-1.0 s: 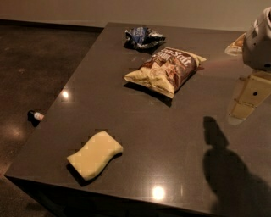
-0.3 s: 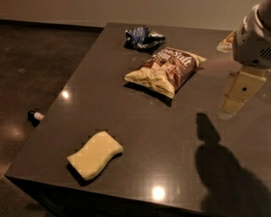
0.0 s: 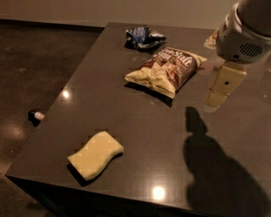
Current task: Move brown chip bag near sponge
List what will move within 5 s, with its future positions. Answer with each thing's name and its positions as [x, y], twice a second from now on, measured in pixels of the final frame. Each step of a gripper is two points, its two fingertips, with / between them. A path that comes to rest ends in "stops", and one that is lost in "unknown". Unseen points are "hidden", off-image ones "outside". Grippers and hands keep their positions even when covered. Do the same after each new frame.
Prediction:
brown chip bag: [166, 71] [166, 71] [166, 71] [166, 71] [166, 71] [166, 71] [166, 71] [166, 71] [166, 71] [162, 78] [159, 85]
robot gripper: [209, 110]/[206, 45] [183, 99]/[191, 45] [175, 94]/[187, 47] [178, 95]/[190, 52] [178, 97]/[189, 56] [173, 99]/[184, 59] [161, 100]/[173, 61] [158, 98]/[169, 62] [159, 93]/[166, 70] [164, 93]/[169, 77] [169, 92]/[171, 84]

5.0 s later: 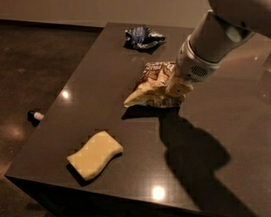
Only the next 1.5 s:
brown chip bag: [159, 85] [156, 103] [151, 117] [150, 122]
robot gripper: [169, 92]/[171, 84] [168, 112]/[170, 101] [164, 128]/[166, 117] [163, 133]/[162, 114]

